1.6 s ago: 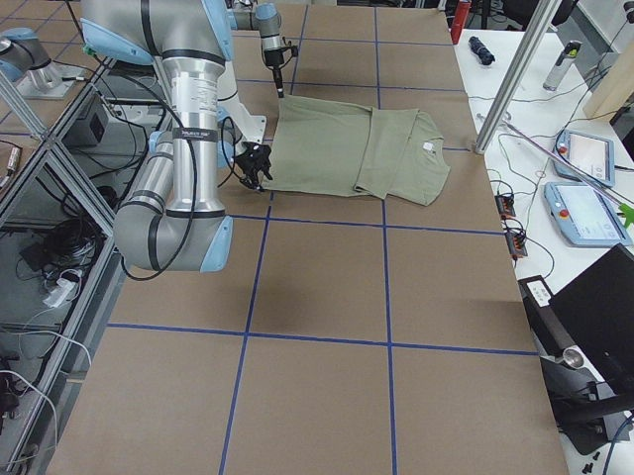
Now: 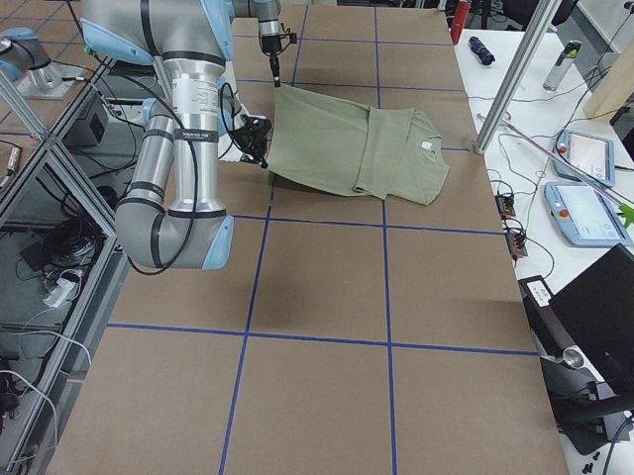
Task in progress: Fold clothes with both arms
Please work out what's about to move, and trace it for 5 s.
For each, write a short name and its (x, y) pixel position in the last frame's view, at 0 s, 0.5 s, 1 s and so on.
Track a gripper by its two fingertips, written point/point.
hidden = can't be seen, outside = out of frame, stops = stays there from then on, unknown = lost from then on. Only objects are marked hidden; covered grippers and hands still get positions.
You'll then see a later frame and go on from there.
olive green shirt: (357, 147) (350, 146) (344, 145) (354, 146) (362, 147) stops
robot's left gripper: (275, 81)/(275, 81) (271, 47)/(271, 47) (315, 67)/(315, 68) (362, 70)/(362, 71) (380, 88)/(380, 89) (385, 96)/(386, 97) (386, 97)/(386, 98) (384, 92)/(384, 98) (358, 87)/(355, 96) (332, 99)/(330, 107) (325, 107)/(324, 111)
robot's right gripper: (263, 160)/(263, 161) (261, 131)/(261, 131) (307, 127)/(306, 127) (365, 144)/(365, 144) (394, 161)/(394, 162) (404, 172)/(404, 172) (405, 177)/(405, 178) (404, 171)/(402, 180) (402, 160)/(399, 177) stops

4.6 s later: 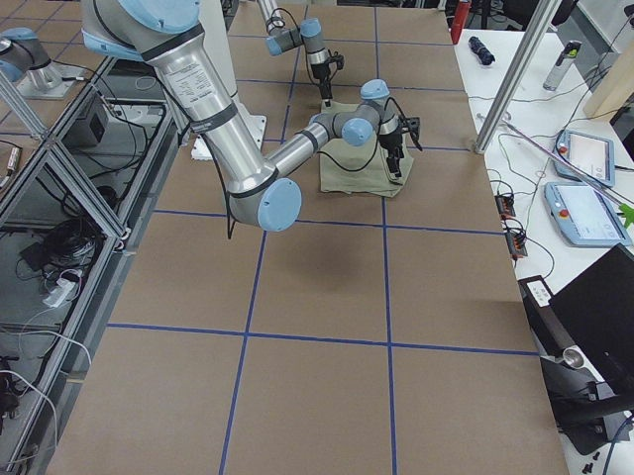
olive green shirt: (365, 149) (364, 145) (363, 141) (363, 137) (380, 125) (396, 114) stops
robot's left gripper: (331, 100)/(329, 108) (325, 108)/(324, 111) (325, 106)/(325, 106) (355, 89)/(355, 90) (406, 82)/(406, 82) (429, 79)/(429, 80) (431, 68)/(428, 78) (426, 62)/(422, 74) stops
robot's right gripper: (401, 159)/(399, 177) (401, 159)/(399, 177) (400, 159)/(398, 176) (399, 159)/(396, 176) (398, 158)/(395, 176) (397, 155)/(395, 172) (398, 137)/(394, 154) (396, 129)/(392, 144) (391, 135)/(388, 148) (388, 138)/(385, 150) (387, 143)/(386, 148)

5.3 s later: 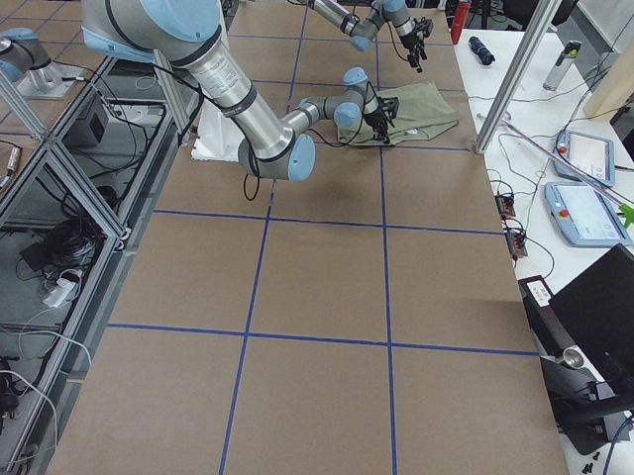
olive green shirt: (398, 116) (389, 125) (381, 133) (377, 137) (372, 142) (368, 145) stops
robot's right gripper: (387, 144)/(387, 144) (374, 146)/(374, 146) (338, 154)/(338, 155) (332, 162)/(332, 163) (333, 165)/(333, 167) (332, 154)/(332, 166) (323, 143)/(327, 157) (316, 146)/(320, 156) (313, 149)/(317, 157) (313, 151)/(315, 155) (313, 152)/(313, 152)

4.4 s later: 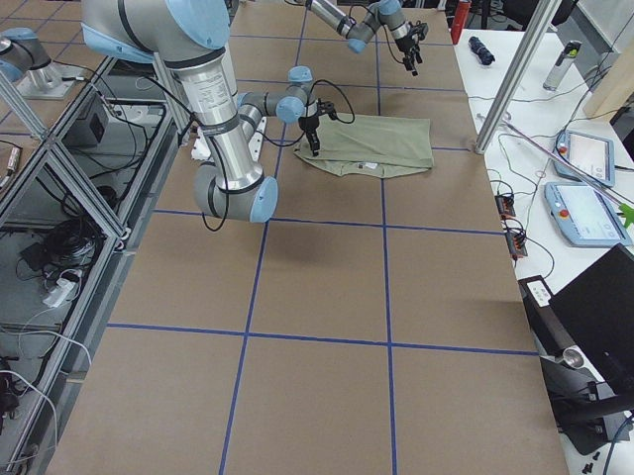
robot's left gripper: (420, 66)/(415, 77) (419, 67)/(414, 79) (418, 69)/(413, 80) (417, 70)/(412, 81) (416, 71)/(411, 81) (393, 71)/(390, 77) (343, 75)/(343, 78) (315, 98)/(320, 100) (309, 111)/(314, 114) (308, 114)/(313, 117) (305, 117)/(309, 120)
robot's right gripper: (313, 150)/(316, 156) (313, 152)/(313, 152) (312, 160)/(312, 160) (303, 169)/(303, 169) (304, 151)/(305, 162) (309, 137)/(307, 156) (314, 138)/(308, 159) stops

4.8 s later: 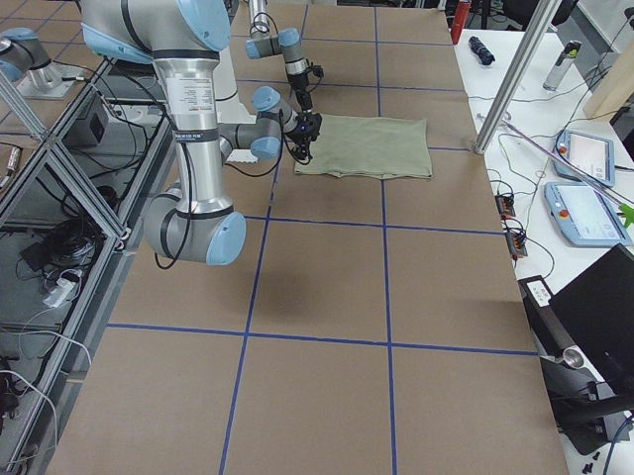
robot's right gripper: (317, 136)/(311, 158) (317, 137)/(311, 158) (321, 139)/(312, 158) (318, 145)/(307, 160) (306, 151)/(296, 166) (305, 152)/(295, 167) (307, 150)/(297, 165) (308, 150)/(298, 164) (311, 149)/(300, 162) (311, 148)/(303, 158) (309, 152)/(307, 156)

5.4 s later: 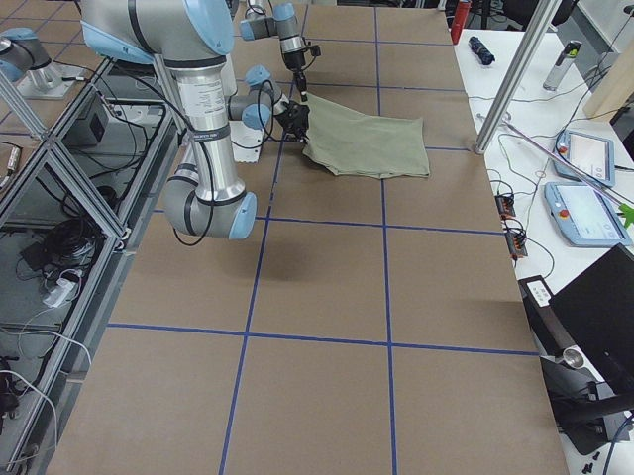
olive green shirt: (364, 142) (350, 140) (343, 140) (350, 141) (357, 142) (361, 142) stops
robot's left gripper: (305, 104)/(305, 104) (295, 79)/(295, 79) (315, 91)/(315, 91) (354, 98)/(354, 99) (375, 104)/(375, 105) (381, 106)/(381, 107) (384, 111)/(384, 111) (387, 103)/(388, 108) (389, 88)/(387, 97) stops
robot's right gripper: (308, 143)/(307, 145) (291, 115)/(289, 117) (312, 119)/(311, 121) (349, 130)/(348, 132) (369, 137)/(368, 139) (377, 139)/(376, 141) (380, 147)/(378, 149) (385, 141)/(378, 152) (375, 134)/(368, 149) (371, 146)/(366, 160) (389, 163)/(386, 175)

